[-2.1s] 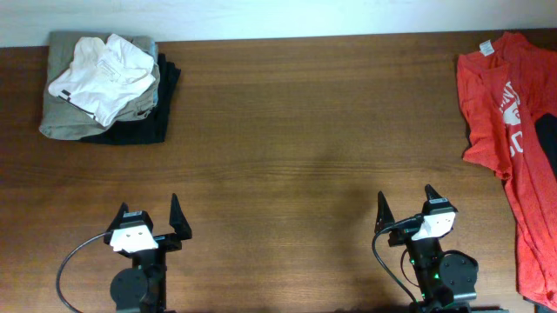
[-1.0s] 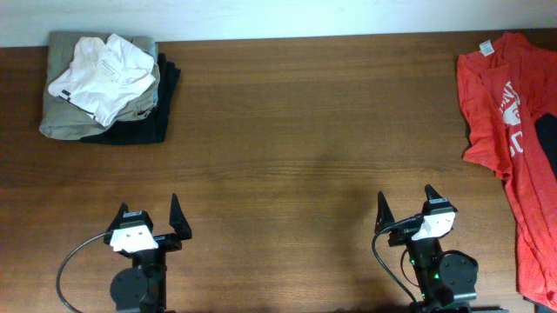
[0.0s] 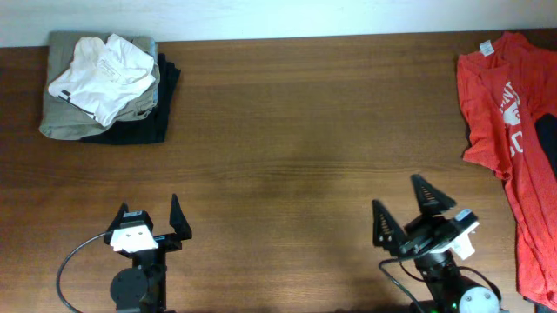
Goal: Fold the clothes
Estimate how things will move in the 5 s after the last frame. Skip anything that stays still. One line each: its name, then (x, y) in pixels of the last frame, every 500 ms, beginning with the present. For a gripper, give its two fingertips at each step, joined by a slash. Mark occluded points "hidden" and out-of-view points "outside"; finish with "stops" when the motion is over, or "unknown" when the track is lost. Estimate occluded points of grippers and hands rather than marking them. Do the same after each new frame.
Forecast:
red soccer T-shirt: (520, 141) (520, 141) (520, 141) (520, 141) (520, 141) (520, 141) (520, 141) (520, 141) (520, 141) (512, 144) (444, 161)
robot's right gripper: (378, 198)/(415, 175) (427, 96)/(481, 104) (470, 109)/(518, 120) (466, 142)/(500, 151) (463, 148)/(495, 157) (461, 150)/(486, 159) (471, 149)/(482, 153) (471, 145)/(485, 150) (475, 149)/(475, 149) (483, 116)/(483, 116) (298, 73)/(298, 73)

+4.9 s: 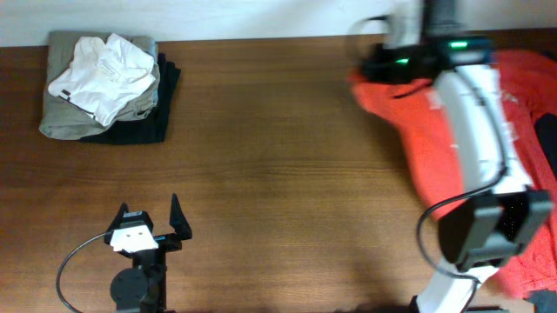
red soccer T-shirt: (480, 156) (300, 180) (300, 180) (299, 180) (298, 180) (300, 180) (319, 156) (347, 128) (359, 120) stops
robot's left gripper: (126, 206)/(172, 196) (126, 206)/(172, 196) (126, 206)/(172, 196) (126, 206)/(172, 196) (126, 206)/(172, 196) (126, 206)/(172, 196) (131, 204)/(176, 196) (175, 196)/(216, 210) (197, 196)/(233, 222) (200, 151)/(234, 174) (250, 188)/(287, 205)
robot's right gripper: (352, 68)/(352, 68) (182, 146)/(196, 141) (335, 98)/(377, 106) (390, 155)/(423, 163) (383, 197)/(414, 206) (392, 194)/(395, 195) (401, 131)/(402, 131) (434, 29)/(471, 50) (423, 65)/(462, 84) (418, 82)/(458, 101) (426, 84)/(468, 101)

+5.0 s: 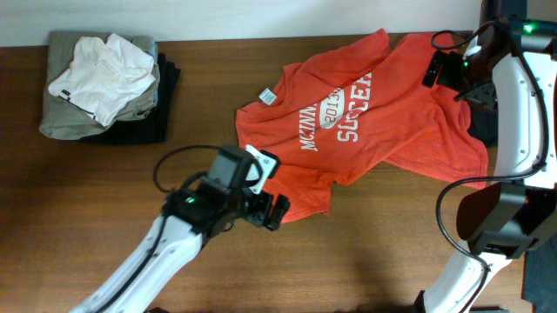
red soccer T-shirt: (359, 120) (359, 120) (359, 120) (359, 120) (359, 120) (359, 120) (359, 120) (359, 123) (361, 129) (335, 186) (289, 233)
robot's left gripper: (250, 188)/(287, 205) (235, 212)/(269, 218) (245, 215)/(272, 221) (262, 215)/(268, 216) (261, 213)/(261, 213) (260, 213)/(261, 213) (260, 213)/(261, 213) (259, 215)/(259, 215) (243, 189)/(243, 189) (127, 167)/(127, 167) (37, 134)/(37, 134)
robot's right gripper: (426, 84)/(468, 101) (428, 85)/(470, 102) (429, 85)/(471, 102) (451, 100)/(493, 122) (492, 150)/(528, 180) (474, 169)/(498, 194) (469, 174)/(489, 197) (476, 186)/(477, 187) (507, 157)/(507, 157) outside outside

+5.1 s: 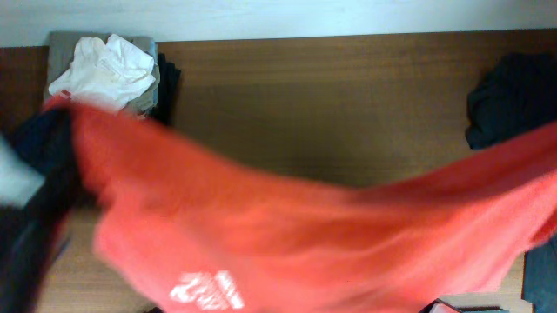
red soccer T-shirt: (283, 235) (321, 150) (331, 131) (331, 132) (331, 132) (331, 132) (331, 132) (329, 133) (327, 136) (324, 138) (323, 139)
robot's left gripper: (80, 94)/(80, 94) (205, 19)/(205, 19) (182, 54)/(219, 50) (203, 94)/(249, 96) (204, 135)/(250, 137) (234, 214)/(278, 218) (239, 239)/(278, 240) (242, 245)/(274, 250) (258, 248)/(258, 248) (220, 243)/(220, 243) (209, 250)/(249, 248)
robot's right gripper: outside (500, 28)/(500, 28) (395, 46)/(427, 63) (444, 61)/(483, 84) (478, 86)/(516, 114) (493, 104)/(536, 134) (476, 122)/(515, 150) (477, 119)/(516, 147) (469, 131)/(507, 158) stops

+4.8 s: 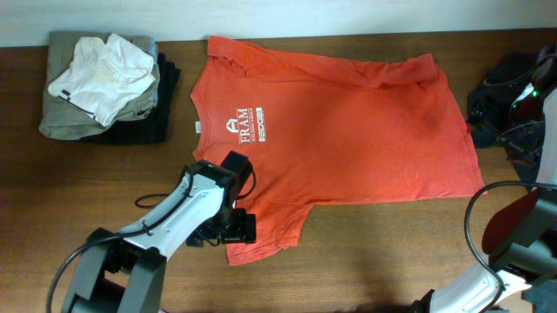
red soccer T-shirt: (323, 139) (323, 139) (323, 139) (323, 139) (323, 139) (322, 140) (322, 142) (320, 156) (321, 156) (322, 150) (321, 142)
robot's left gripper: (202, 246)/(244, 244) (218, 259)/(251, 258) (235, 254)/(237, 254) (236, 254)/(236, 254) (236, 254)/(236, 254) (236, 254)/(236, 254) (232, 260)/(232, 260) (215, 259)/(215, 259) (205, 231)/(205, 231) (219, 177)/(219, 177) (207, 141)/(207, 141)
robot's right gripper: (469, 131)/(507, 158) (469, 131)/(507, 158) (466, 132)/(502, 160) (475, 162)/(500, 188) (466, 179)/(485, 200) (472, 185)/(482, 197) (473, 196)/(473, 197) (495, 190)/(495, 190) (500, 192)/(500, 193) (499, 179)/(500, 179) (469, 157)/(470, 157)

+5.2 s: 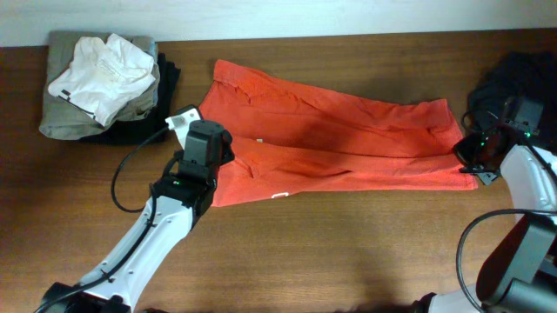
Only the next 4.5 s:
robot's left gripper: (205, 136)/(205, 136) (214, 130)/(217, 129) (209, 142)/(245, 132) (250, 182)/(280, 166) (248, 176)/(272, 160) (255, 165)/(260, 161) (257, 142)/(257, 142) (263, 125)/(263, 125) (235, 127)/(269, 117) (223, 134)/(262, 130)
robot's right gripper: (464, 159)/(464, 159) (467, 153)/(468, 154) (459, 122)/(489, 152) (449, 123)/(480, 152) (449, 123)/(480, 152) (449, 123)/(480, 152) (449, 123)/(480, 152) (450, 121)/(480, 150) (448, 133)/(480, 161) (448, 147)/(477, 175)

